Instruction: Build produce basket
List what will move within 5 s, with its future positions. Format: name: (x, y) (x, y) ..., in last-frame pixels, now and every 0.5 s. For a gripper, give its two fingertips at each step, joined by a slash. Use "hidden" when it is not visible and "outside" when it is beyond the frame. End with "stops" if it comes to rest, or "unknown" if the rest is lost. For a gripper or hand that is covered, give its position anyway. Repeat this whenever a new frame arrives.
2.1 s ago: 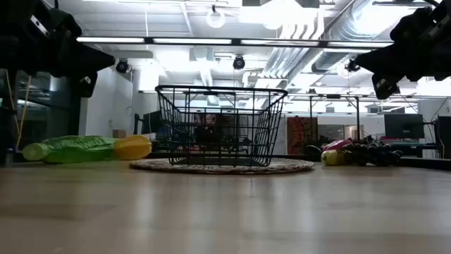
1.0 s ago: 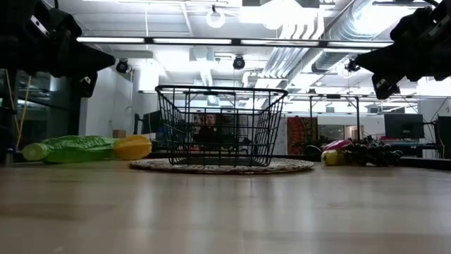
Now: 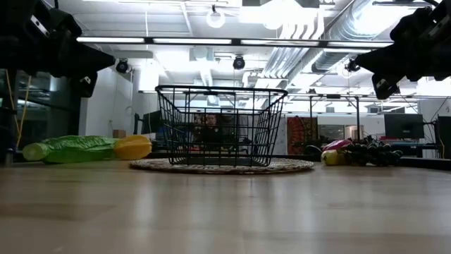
robot's right gripper: (358, 63)/(357, 63) (358, 63)/(357, 63) (358, 63)/(357, 63) (358, 63)/(357, 63) (355, 59)/(354, 60) (339, 65)/(341, 69) (321, 114)/(340, 122) (315, 142)/(337, 144) (320, 155)/(344, 156) (321, 159)/(343, 159) (328, 158)/(337, 159)

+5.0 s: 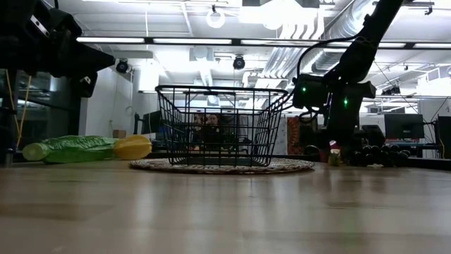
yellow banana: (335, 157) (326, 129) (316, 102) (296, 73) (293, 56) (264, 82) (235, 107) (212, 128) (212, 133) (221, 152) (221, 152)
red bell pepper: (338, 151) (332, 151) (326, 150) (321, 152) stops
robot's left gripper: (112, 61)/(112, 61) (112, 61)/(112, 61) (112, 61)/(112, 61) (114, 56)/(114, 56) (136, 33)/(134, 27) (158, 17)/(158, 8) stops
robot's right gripper: (328, 158)/(337, 159) (316, 125)/(323, 124) (306, 101)/(311, 102) (292, 73)/(294, 76) (290, 54)/(291, 58) (249, 66)/(252, 70) (213, 99)/(218, 102) (204, 126)/(210, 129) (203, 126)/(211, 130) (203, 99)/(214, 104) (235, 79)/(243, 83)

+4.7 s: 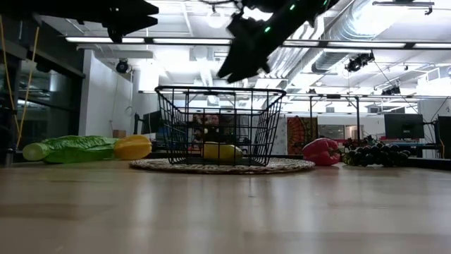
yellow banana: (221, 152) (221, 152) (221, 152) (221, 152) (218, 152) (201, 152) stops
robot's left gripper: (157, 21)/(158, 12) (157, 20)/(158, 11) (157, 20)/(158, 11) (157, 20)/(158, 11) (157, 20)/(158, 11) (157, 20)/(158, 11) (157, 20)/(158, 11) (157, 27)/(158, 18) (157, 26)/(158, 18) (157, 27)/(159, 19) (161, 45)/(165, 39)
robot's right gripper: (222, 76)/(230, 82) (233, 87)/(238, 87) (228, 120)/(228, 120) (229, 151)/(229, 151) (215, 152)/(215, 152) (200, 147)/(200, 147) (220, 131)/(220, 131) (221, 78)/(221, 78) (258, 43)/(258, 43) (269, 36)/(269, 36) (269, 39)/(269, 39)

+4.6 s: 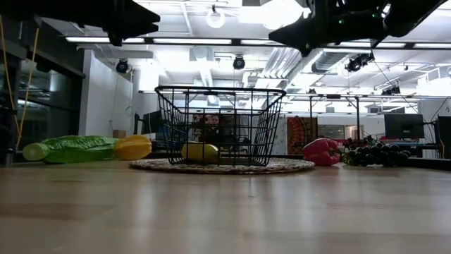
green lettuce: (72, 150) (72, 150) (72, 150) (72, 150) (74, 150) (75, 150) (74, 147) (80, 122) (129, 66) (192, 64) (237, 72)
robot's left gripper: (158, 28)/(160, 20) (160, 47)/(165, 40) (120, 81)/(135, 77) (72, 115)/(94, 121) (49, 144)/(71, 156) (57, 150)/(78, 162) (58, 152)/(69, 159) (58, 123)/(65, 129) (123, 55)/(132, 55) (204, 49)/(212, 45) (231, 87)/(240, 82)
robot's right gripper: (269, 37)/(269, 37) (269, 41)/(269, 41) (270, 43)/(270, 43) (270, 45)/(270, 45) (270, 45)/(270, 45) (270, 46)/(270, 46) (270, 46)/(270, 46) (270, 47)/(270, 47) (270, 46)/(270, 46) (268, 32)/(268, 32) (269, 14)/(269, 14)

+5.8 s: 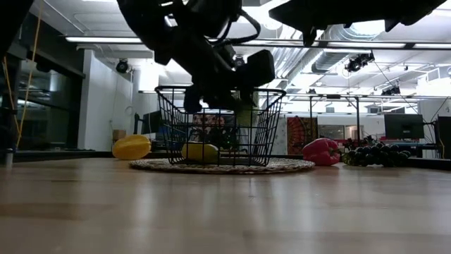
yellow banana: (201, 152) (201, 152) (201, 152) (201, 152) (201, 152) (201, 152) (201, 152) (201, 152) (199, 146) (202, 143) (203, 140)
green lettuce: (246, 103) (250, 108) (252, 109) (252, 109) (253, 109) (253, 110) (254, 110) (252, 120) (244, 129) stops
black wire basket: (220, 126) (220, 126) (220, 126) (220, 126) (220, 126) (220, 126) (219, 127) (220, 126) (216, 119) (217, 116) (219, 115)
robot's left gripper: (244, 109)/(254, 105) (246, 113)/(261, 107) (247, 114)/(263, 108) (246, 114)/(263, 108) (244, 115)/(265, 107) (245, 113)/(265, 107) (245, 113)/(265, 108) (243, 113)/(268, 108) (238, 103)/(262, 98) (242, 100)/(266, 92) (239, 94)/(264, 87)
robot's right gripper: (269, 14)/(269, 14) (269, 14)/(269, 14) (269, 14)/(269, 14) (269, 14)/(269, 14) (269, 14)/(269, 14) (269, 14)/(269, 14) (269, 14)/(269, 14) (269, 15)/(269, 15) (269, 17)/(269, 17) (269, 16)/(269, 16) (271, 27)/(271, 27)

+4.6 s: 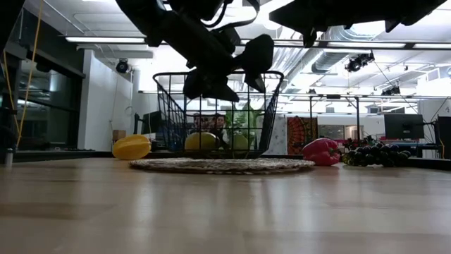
yellow banana: (202, 142) (203, 140) (204, 147) (206, 151) stops
black wire basket: (218, 115) (219, 114) (219, 123) stops
robot's left gripper: (240, 98)/(264, 91) (240, 95)/(265, 87) (241, 95)/(265, 86) (240, 67)/(263, 59) (188, 31)/(198, 17) (150, 29)/(145, 11) (148, 31)/(147, 13) (149, 33)/(149, 16) (141, 70)/(157, 66) (135, 115)/(150, 117) (133, 127)/(141, 132)
robot's right gripper: (269, 16)/(269, 16) (273, 44)/(273, 44) (273, 94)/(273, 94) (267, 70)/(267, 70) (274, 38)/(274, 38) (272, 33)/(272, 33) (272, 32)/(272, 32) (272, 32)/(272, 32) (271, 29)/(271, 29) (271, 32)/(271, 32) (272, 36)/(272, 36)

